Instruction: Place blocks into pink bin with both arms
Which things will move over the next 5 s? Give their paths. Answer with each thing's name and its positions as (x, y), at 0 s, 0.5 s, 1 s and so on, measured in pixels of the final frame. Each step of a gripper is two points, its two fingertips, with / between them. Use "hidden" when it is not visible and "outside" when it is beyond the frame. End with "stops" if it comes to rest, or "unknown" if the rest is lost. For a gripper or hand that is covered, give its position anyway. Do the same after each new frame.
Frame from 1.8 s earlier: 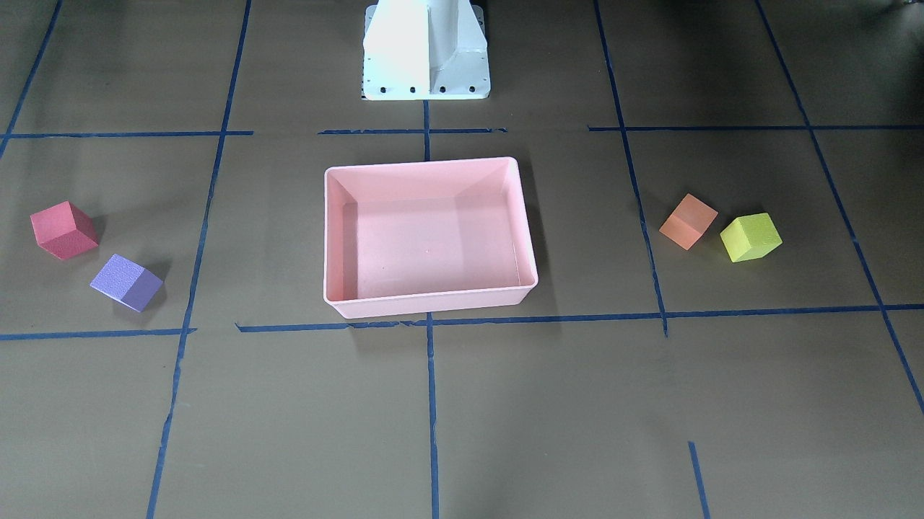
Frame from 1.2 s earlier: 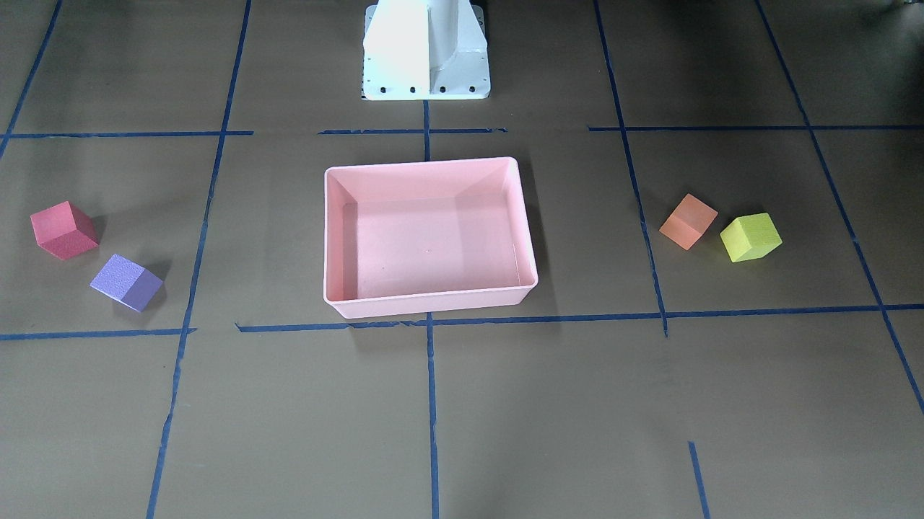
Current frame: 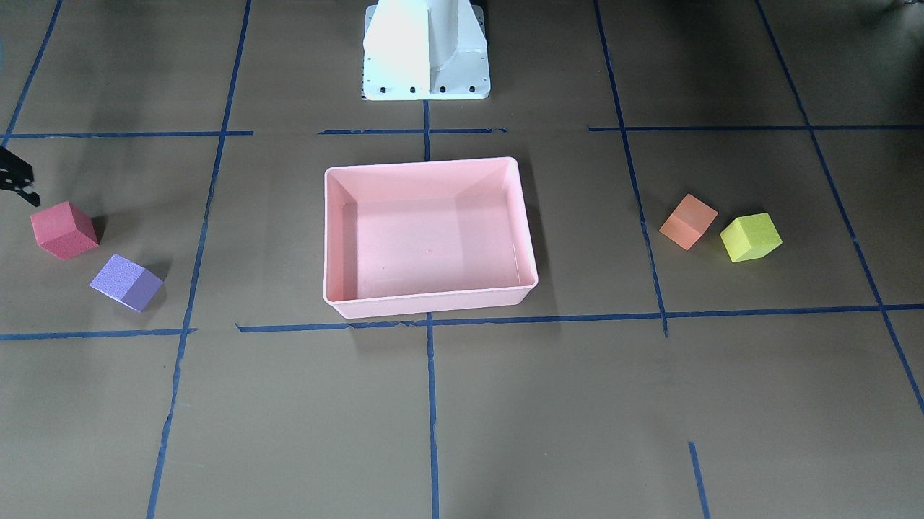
red block: (64, 231) (64, 231) (64, 231) (65, 232) (79, 229) (118, 215) (157, 200) (244, 189) (359, 179) (365, 198) (364, 218)
robot's right gripper: (52, 209)/outside (67, 212)/(9, 235) (81, 217)/(27, 238) (91, 225)/(41, 245) (87, 231)/(51, 245) (95, 201)/(54, 214) (201, 193)/(162, 202) (338, 179)/(300, 183) (382, 180)/(346, 182) (387, 185)/(342, 187) (381, 191)/(324, 194)

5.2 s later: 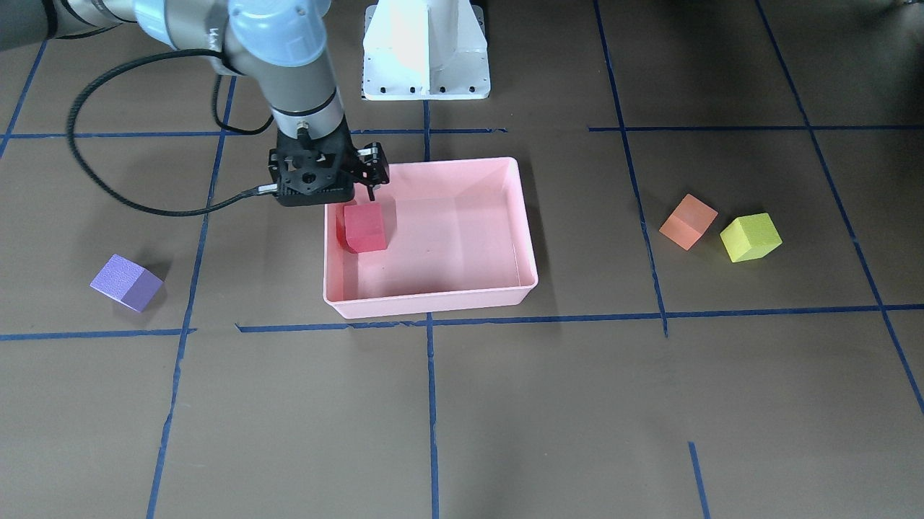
yellow block: (751, 236) (751, 236) (751, 236) (751, 236) (751, 236) (751, 236) (751, 236) (751, 236) (759, 235) (773, 234) (681, 227)
robot's left gripper: outside outside (912, 218)/(861, 214) (849, 221)/(805, 224) (803, 228)/(759, 233) (780, 234)/(736, 239) (772, 237)/(729, 242) (762, 240)/(725, 245) (765, 244)/(739, 246) (777, 239)/(748, 241) (702, 239)/(669, 240)
robot's right gripper: (369, 196)/(310, 200) (285, 213)/(221, 225) (148, 227)/(77, 249) outside outside outside stops

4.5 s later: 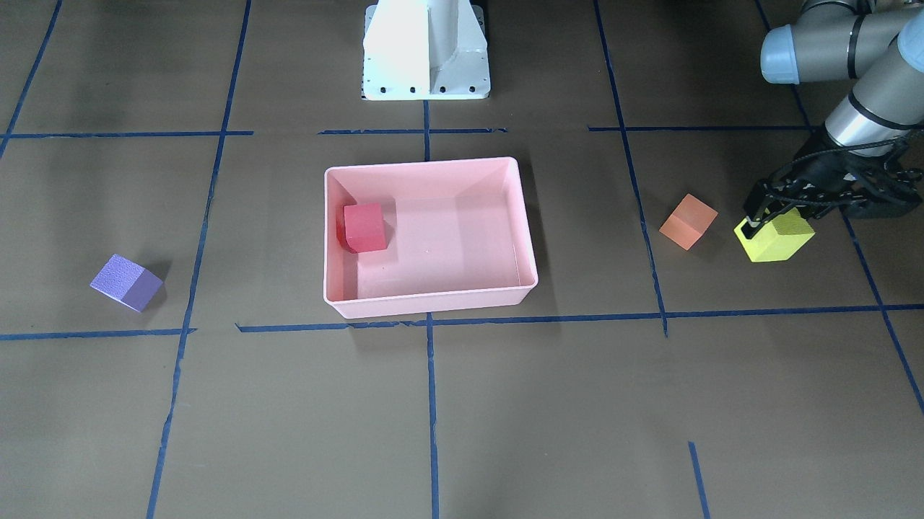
purple block: (127, 283) (127, 283) (127, 283) (127, 283) (127, 283) (127, 283) (127, 283) (127, 283) (127, 283) (145, 271) (163, 258)
yellow block: (774, 234) (675, 227) (576, 220) (477, 213) (468, 225) (460, 237) (455, 245) stops
robot's left gripper: (775, 239)/(746, 240) (695, 239)/(663, 240) (570, 215)/(538, 219) (485, 214)/(453, 219) (471, 214)/(420, 223) (473, 213)/(419, 222) (479, 215)/(426, 224) (481, 215)/(429, 225) (483, 216)/(430, 225) (482, 214)/(429, 223) (497, 207)/(443, 213)
robot's right gripper: outside outside outside outside outside (63, 226)/(10, 270) (110, 250)/(68, 294) (130, 252)/(90, 295) (138, 257)/(101, 299) (142, 268)/(115, 296) (168, 260)/(137, 283)

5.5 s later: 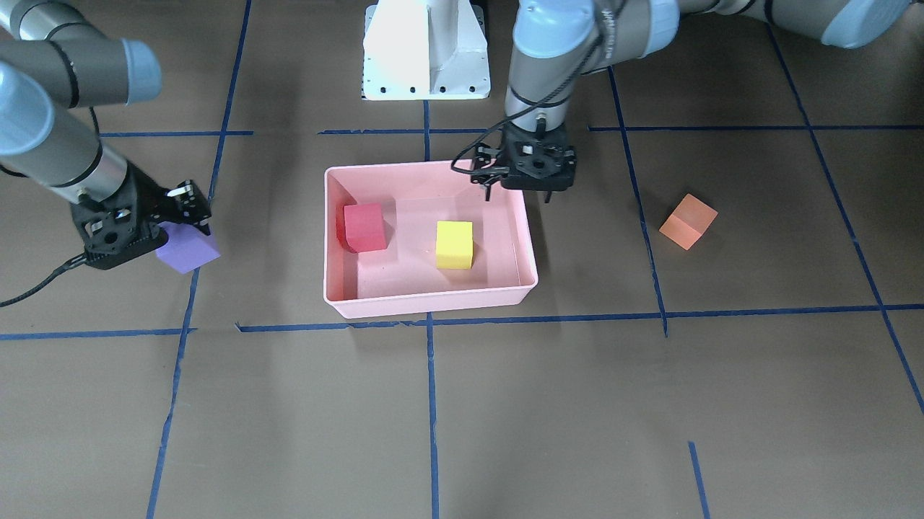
purple block: (183, 245) (271, 248) (358, 250) (384, 258) (377, 269) stops
orange block: (689, 221) (689, 221) (689, 221) (689, 221) (689, 221) (689, 221) (689, 221) (689, 221) (683, 220) (676, 220) (654, 222)
robot's left gripper: (565, 209)/(510, 204) (646, 221)/(590, 206) (679, 223)/(623, 205) (700, 219)/(648, 196) (719, 217)/(671, 192) (724, 227)/(677, 203) (717, 229)/(671, 206) (706, 234)/(662, 211) (693, 243)/(653, 221) (685, 241)/(656, 226) (666, 241)/(632, 228)
robot's right gripper: (234, 220)/(196, 232) (337, 195)/(298, 197) (392, 205)/(346, 204) (391, 201)/(334, 205) (373, 198)/(316, 204) (368, 198)/(312, 204) (366, 199)/(309, 204) (364, 200)/(307, 205) (363, 200)/(307, 205) (364, 196)/(308, 202) (356, 188)/(299, 196)

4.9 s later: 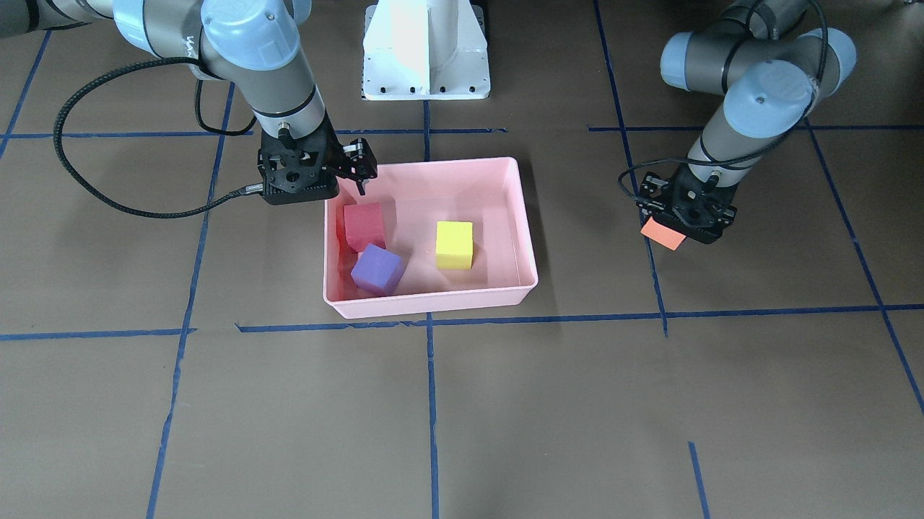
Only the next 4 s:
orange block: (670, 223) (611, 218) (524, 204) (451, 200) (407, 216) stops
robot's left gripper: (679, 242)/(646, 228) (610, 229)/(573, 223) (493, 208)/(456, 208) (440, 204)/(395, 207) (493, 205)/(438, 204) (645, 239)/(588, 226) (842, 246)/(779, 226) outside/(917, 181) outside
robot's right gripper: (360, 190)/(303, 197) (335, 184)/(278, 195) (304, 184)/(245, 198) (297, 184)/(238, 199) (266, 183)/(207, 200) (165, 188)/(102, 210) (14, 188)/outside outside outside

